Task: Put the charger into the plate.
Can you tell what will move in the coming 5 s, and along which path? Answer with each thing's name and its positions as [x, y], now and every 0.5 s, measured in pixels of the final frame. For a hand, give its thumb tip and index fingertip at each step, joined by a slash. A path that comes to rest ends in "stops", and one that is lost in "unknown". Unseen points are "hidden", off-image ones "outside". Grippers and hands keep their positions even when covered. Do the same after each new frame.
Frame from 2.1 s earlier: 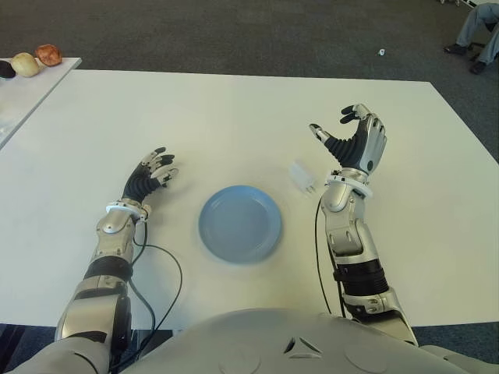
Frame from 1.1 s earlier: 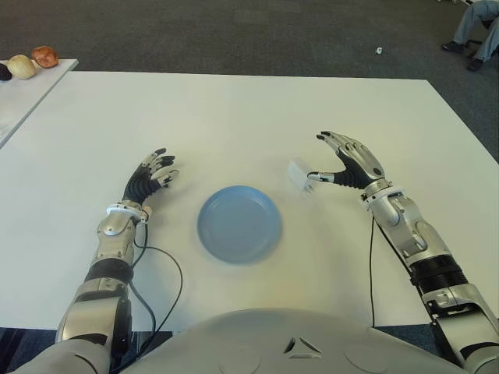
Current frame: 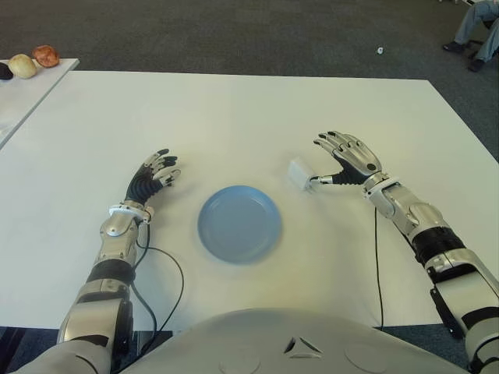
right robot hand: [310, 180]/[313, 142] [305, 179]/[308, 138] [300, 178]/[303, 136] [294, 180]/[295, 137] [289, 182]/[288, 139] [284, 185]/[282, 142] [279, 187]/[277, 147] [278, 189]/[276, 149] [280, 190]/[279, 151] stops

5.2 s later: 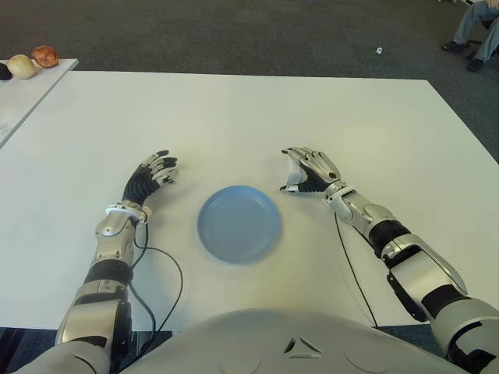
white charger: [296, 172] [296, 174] [297, 174] [299, 173] [300, 173] [302, 172] [294, 149] [283, 136] [265, 139] [248, 150] [242, 160]
right robot hand: [280, 189]/[281, 151] [278, 191]/[287, 165] [278, 191]/[290, 170] [279, 189]/[292, 169] [280, 188]/[294, 169] [280, 186]/[296, 167] [267, 164]/[288, 142] [254, 153]/[277, 129] [236, 158]/[259, 132] [221, 169]/[243, 142] [214, 178]/[236, 153]

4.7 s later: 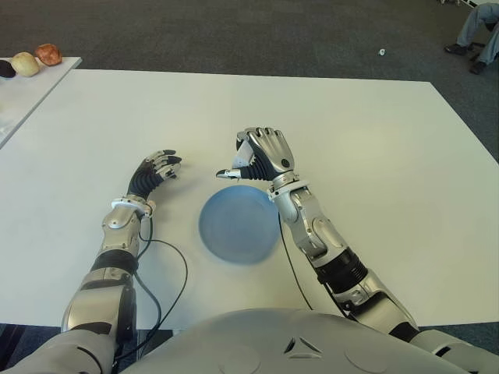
white charger: [243, 157] [240, 164] [241, 165] [239, 182] [230, 207] [226, 214] stops
right robot hand: [216, 175]/[238, 149] [213, 182]/[234, 157] [214, 184]/[229, 138] [214, 184]/[226, 131] [212, 183]/[224, 131] [213, 176]/[225, 122] [216, 163]/[233, 108] [249, 138]/[279, 89] [297, 122]/[338, 89] [288, 153]/[321, 132] [287, 167]/[316, 146]

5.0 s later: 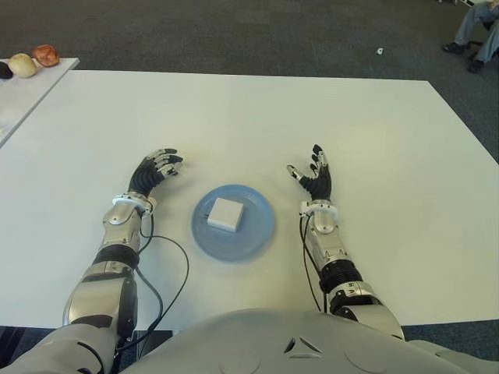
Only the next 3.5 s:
left robot hand: [181, 164]/[176, 151] [180, 162]/[174, 147] [180, 162]/[167, 143] stops
right robot hand: [287, 167]/[316, 146] [280, 167]/[304, 145] [280, 164]/[300, 145] [280, 162]/[300, 145] [281, 162]/[300, 144] stops

